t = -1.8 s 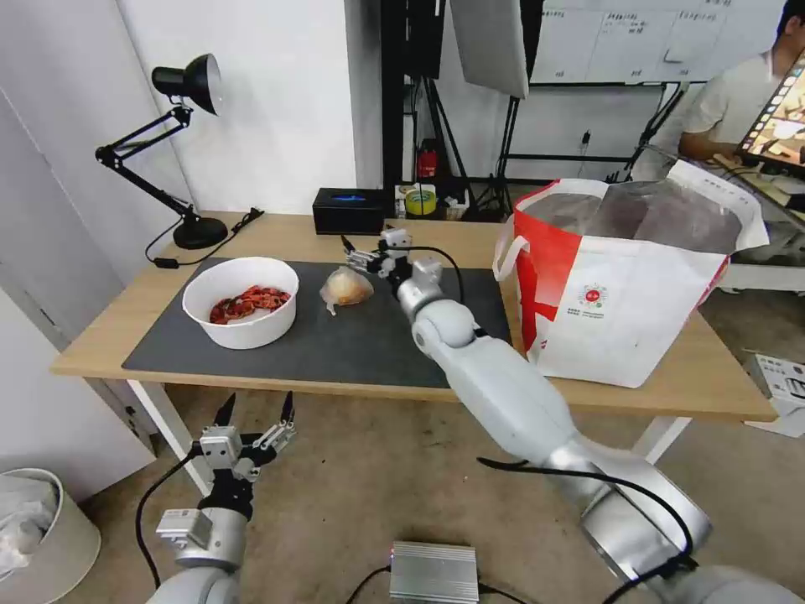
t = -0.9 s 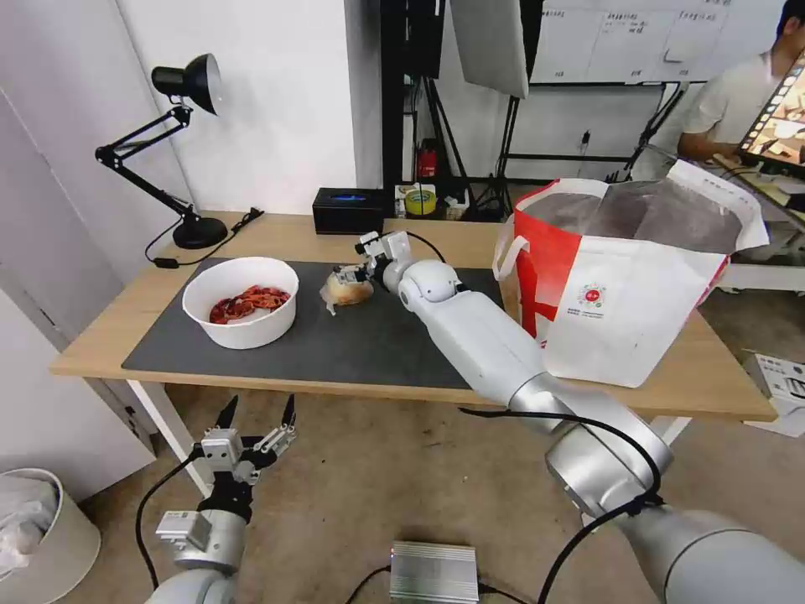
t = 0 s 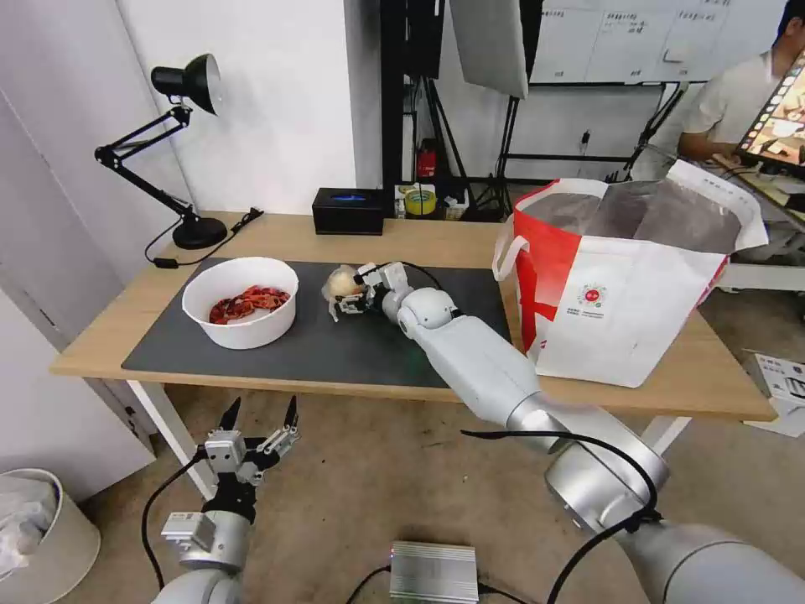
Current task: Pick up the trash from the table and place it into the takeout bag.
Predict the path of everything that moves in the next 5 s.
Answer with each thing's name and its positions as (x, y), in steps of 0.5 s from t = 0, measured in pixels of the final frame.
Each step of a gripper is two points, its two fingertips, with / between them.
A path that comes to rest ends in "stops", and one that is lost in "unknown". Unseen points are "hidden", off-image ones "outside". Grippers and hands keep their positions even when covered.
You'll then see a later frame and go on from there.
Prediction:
food scrap wrapped in clear plastic: (345, 286) (350, 283) (347, 282) (364, 259) (421, 262) (477, 259) (613, 159) (671, 139) (682, 159) (674, 174) hidden
robot's left gripper: (237, 401)/(295, 398) (237, 399)/(295, 396) (235, 403)/(293, 400) (234, 401)/(292, 398) (237, 396)/(295, 395) (244, 396)/(300, 394) (248, 398)/(303, 396) (255, 395)/(310, 394) (249, 389)/(305, 388) stops
robot's right gripper: (367, 284)/(339, 298) (361, 290)/(352, 294) (353, 288)/(353, 288) (373, 268)/(373, 268) (433, 273)/(433, 274) (485, 268)/(485, 268) (628, 159)/(628, 160) (671, 157)/(670, 157) (678, 179)/(678, 178) (676, 201)/(651, 195) (690, 173)/(639, 162)

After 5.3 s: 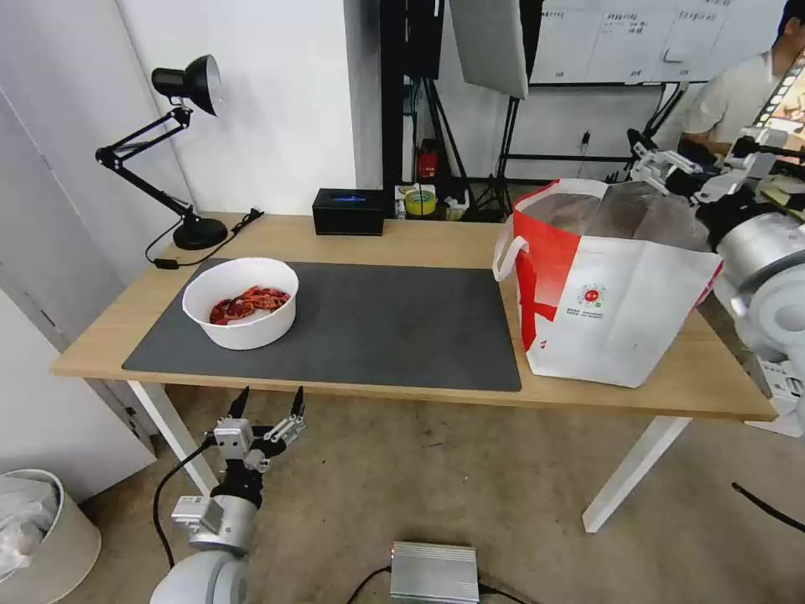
robot's left gripper: (246, 390)/(302, 389) (242, 391)/(298, 390) (243, 391)/(300, 390) (244, 392)/(300, 390) (245, 392)/(301, 390) (246, 390)/(302, 389) (244, 389)/(301, 389) (215, 348)/(274, 351) (176, 295)/(233, 301) (169, 266)/(222, 274) (186, 268)/(233, 275)
robot's right gripper: (679, 134)/(624, 127) (620, 140)/(562, 147) (570, 257)/(514, 264) (575, 321)/(518, 325) (565, 369)/(509, 372) (551, 385)/(494, 389) stops

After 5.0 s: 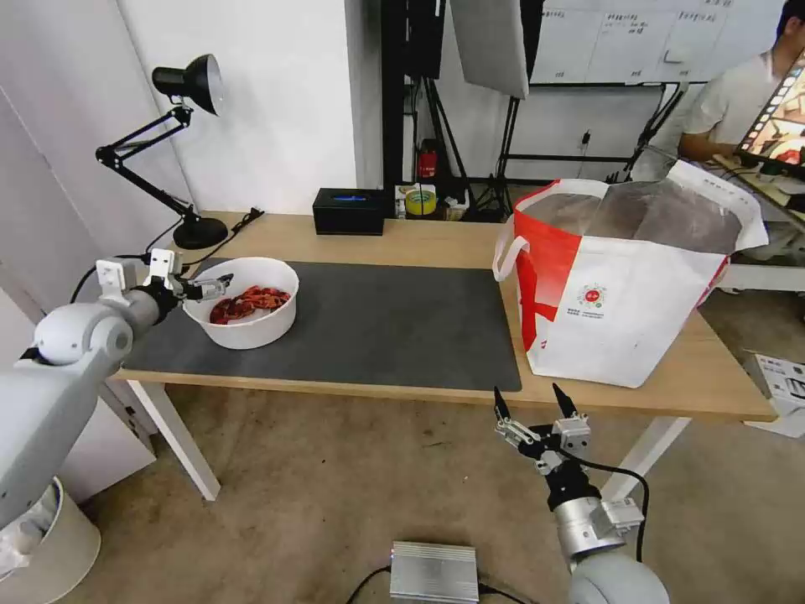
white bowl with crayfish shells: (241, 302) (241, 302) (240, 301) (240, 307) (247, 311) (254, 315) (267, 318) (299, 315) (386, 283) (474, 251) (572, 211)
robot's left gripper: (186, 268)/(233, 275) (185, 273)/(229, 277) (191, 285)/(234, 289) (207, 287)/(230, 289) (221, 288)/(222, 288) (225, 292)/(225, 292) (235, 288)/(235, 288) (262, 280)/(262, 280) (305, 251)/(305, 251) (406, 209)/(406, 209) (518, 154)/(518, 154)

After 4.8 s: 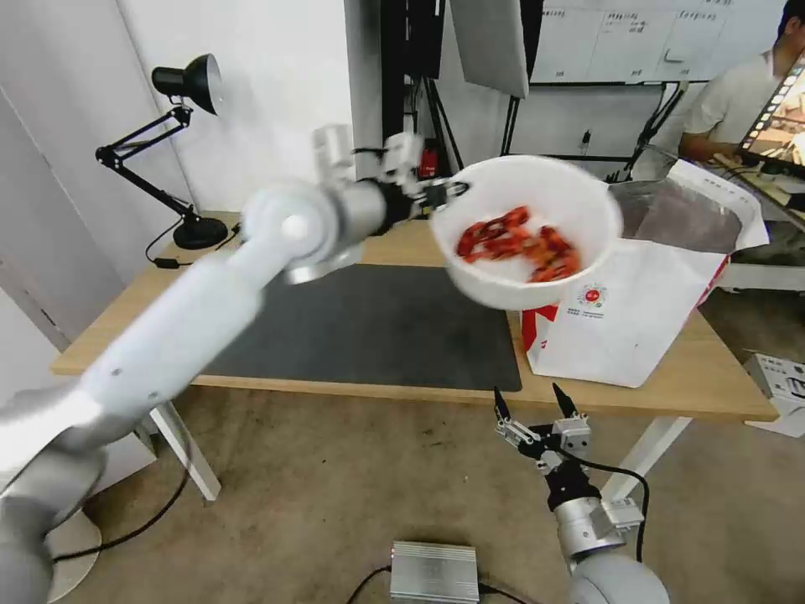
white bowl with crayfish shells: (526, 232) (640, 180) (705, 148) (697, 143) (642, 160) (605, 195) (599, 206) (592, 219) (587, 238) hidden hidden
robot's left gripper: (479, 180)/(479, 180) (576, 124)/(577, 124) (641, 95)/(642, 95) (613, 107)/(613, 107) (571, 115)/(571, 115) (547, 164)/(547, 164) (550, 171)/(550, 171) (540, 176)/(568, 173) (531, 178)/(593, 172) (537, 173)/(601, 167) (542, 145)/(606, 149)

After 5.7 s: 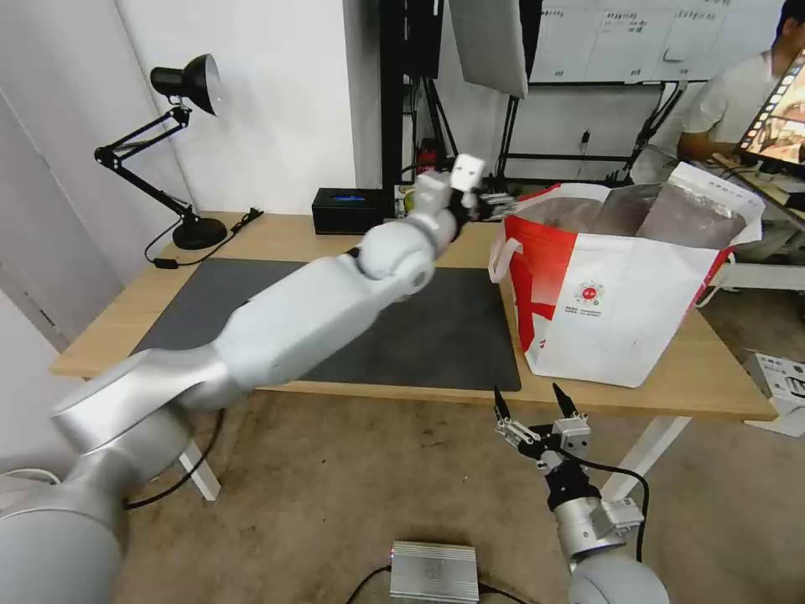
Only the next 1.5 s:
robot's left gripper: (467, 168)/(518, 188) (391, 193)/(441, 205) (308, 235)/(360, 243) (264, 298)/(319, 302)

